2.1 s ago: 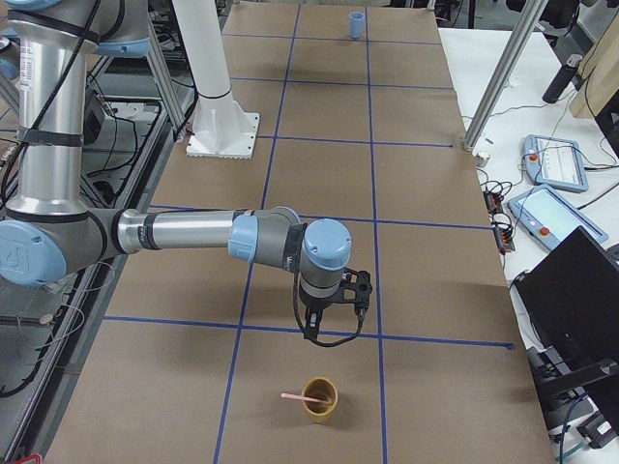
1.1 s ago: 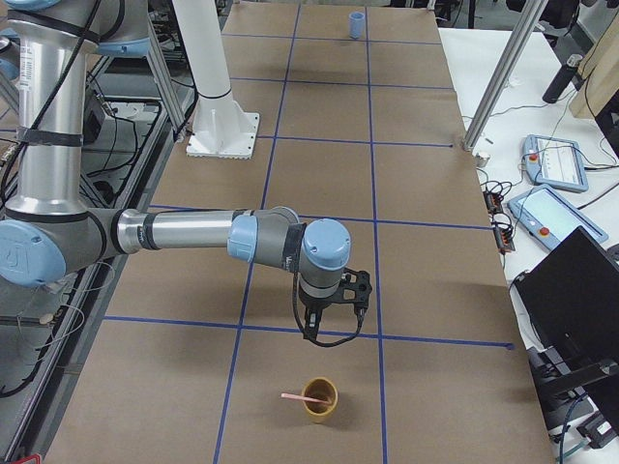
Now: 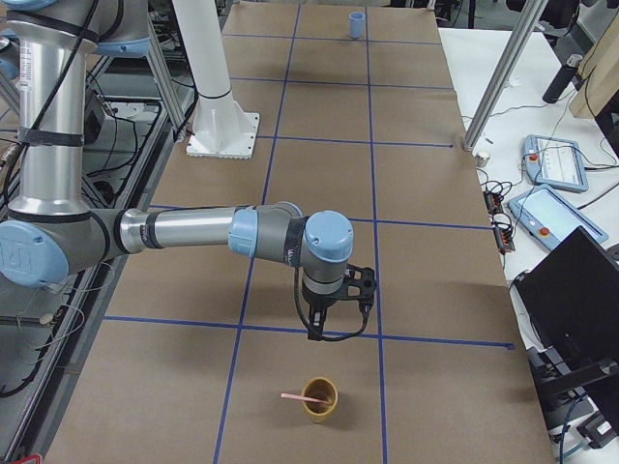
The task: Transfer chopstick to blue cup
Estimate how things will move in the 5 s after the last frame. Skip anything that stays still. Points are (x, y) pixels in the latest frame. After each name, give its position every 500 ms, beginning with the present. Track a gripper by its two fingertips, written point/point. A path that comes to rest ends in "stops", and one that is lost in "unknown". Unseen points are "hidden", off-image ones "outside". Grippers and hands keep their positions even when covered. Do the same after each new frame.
blue cup: (356, 25) (356, 25) (356, 25) (356, 25) (356, 25) (356, 25) (356, 25) (356, 25) (357, 25) (365, 34) (374, 47)
robot's left gripper: outside outside outside outside outside outside/(357, 4) (355, 2)/(355, 10) (352, 8)/(352, 17) (352, 15)/(352, 16) (367, 10)/(367, 10) (378, 25)/(378, 26)
robot's right gripper: (319, 298)/(315, 334) (314, 305)/(309, 341) (310, 329)/(306, 368) (327, 334)/(325, 375) (340, 313)/(338, 353) (342, 305)/(341, 345) (345, 302)/(343, 342) (345, 302)/(344, 342) (344, 302)/(343, 342) (342, 305)/(340, 345) (339, 311)/(337, 351)

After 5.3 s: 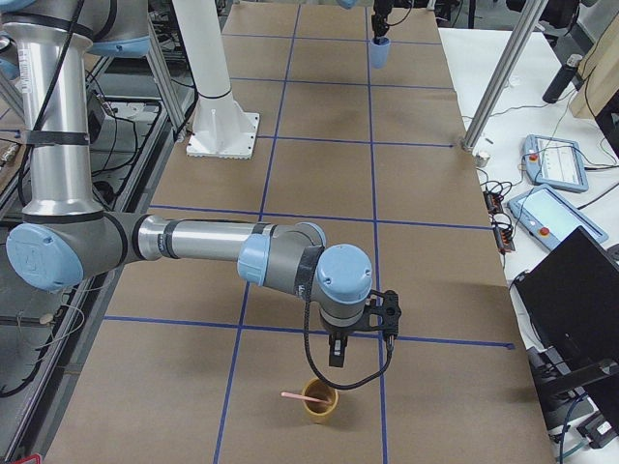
blue cup: (379, 53) (359, 85) (356, 108) (354, 131) stops
robot's left gripper: (374, 44)/(374, 45) (351, 81)/(352, 81) (348, 107)/(349, 108) (348, 124)/(349, 125) (349, 108)/(354, 117) (354, 76)/(361, 87) (354, 69)/(361, 80) (351, 65)/(358, 76) (351, 63)/(357, 73) stops
robot's right gripper: (340, 315)/(337, 355) (339, 317)/(336, 357) (338, 317)/(335, 357) (339, 317)/(335, 357) (340, 316)/(336, 357) (332, 331)/(327, 371) (320, 351)/(313, 392) (313, 363)/(311, 406) (304, 369)/(305, 412) (301, 374)/(303, 407) (298, 390)/(299, 397)

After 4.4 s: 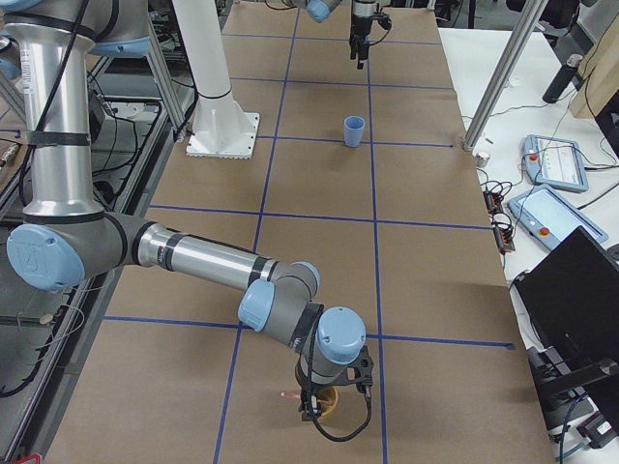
pink chopstick: (307, 399) (305, 398) (304, 398) (305, 397) (306, 396) (306, 397) (306, 397) (305, 397) (305, 396) (304, 394) (299, 387)
robot's right gripper: (302, 371)/(304, 409) (299, 389)/(300, 398) (298, 390)/(299, 398) (301, 392)/(301, 392) (301, 388)/(302, 394) (299, 381)/(302, 401) (293, 383)/(296, 402) (293, 392)/(293, 395) (294, 391)/(295, 395) (290, 389)/(291, 393) (285, 388)/(285, 392)

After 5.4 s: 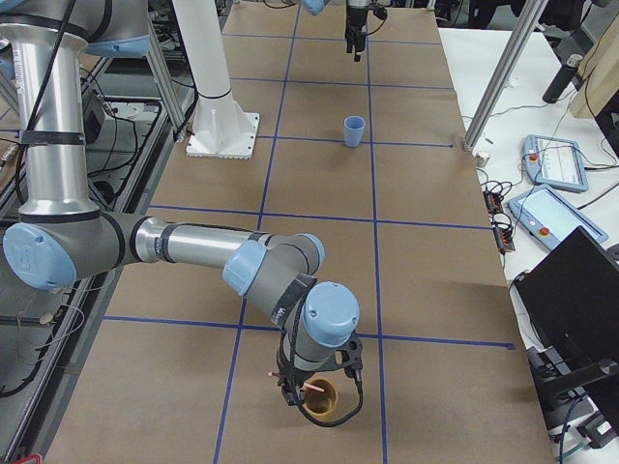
pink chopstick: (296, 382) (316, 351) (365, 304) (403, 244) (426, 176) (405, 150) (384, 124) (364, 100) (358, 105) (352, 110) (346, 115)
robot's left gripper: (348, 56)/(355, 64) (348, 56)/(355, 64) (348, 56)/(355, 64) (351, 53)/(359, 61) (357, 45)/(365, 53) (367, 24)/(373, 32) (370, 9)/(372, 17) stops
robot's right gripper: (283, 379)/(283, 383) (282, 362)/(282, 367) (333, 319)/(334, 323) (405, 216)/(406, 219) (414, 167)/(415, 169) (403, 131)/(402, 133) (382, 97)/(381, 98) (351, 86)/(350, 88) (334, 89)/(333, 90) (334, 96)/(334, 97) (335, 104)/(335, 106)

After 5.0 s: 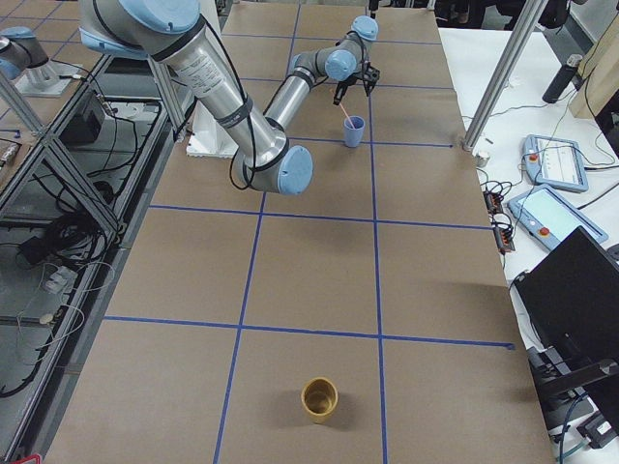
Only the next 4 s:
robot's left gripper: (369, 10)/(370, 18) (368, 10)/(370, 19) (369, 9)/(370, 18) (370, 8)/(371, 17) (368, 5)/(368, 14) outside/(360, 0) outside outside outside
robot's right gripper: (335, 104)/(335, 106) (337, 104)/(335, 109) (343, 94)/(336, 111) (364, 105)/(360, 125) (386, 164)/(388, 188) (362, 244)/(369, 276) (352, 272)/(355, 306) (349, 284)/(350, 318) (348, 289)/(348, 324)

